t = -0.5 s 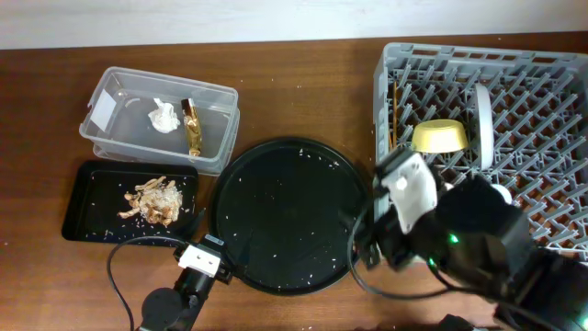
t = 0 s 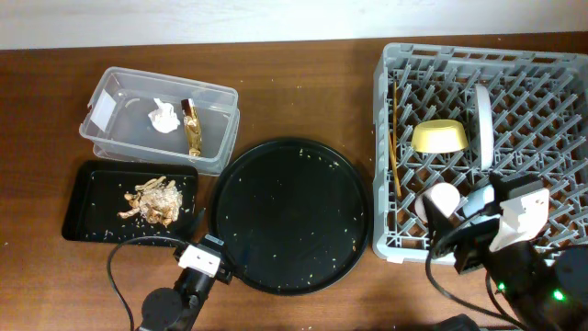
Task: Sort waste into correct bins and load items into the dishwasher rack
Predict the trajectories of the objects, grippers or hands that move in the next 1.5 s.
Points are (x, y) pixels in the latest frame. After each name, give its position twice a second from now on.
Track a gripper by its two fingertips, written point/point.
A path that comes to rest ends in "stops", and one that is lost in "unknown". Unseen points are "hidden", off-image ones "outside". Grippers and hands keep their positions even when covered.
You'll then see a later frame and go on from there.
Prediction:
robot's right gripper: (424, 199)/(486, 178) (401, 220)/(450, 206) (389, 213)/(434, 196) (389, 213)/(434, 196)

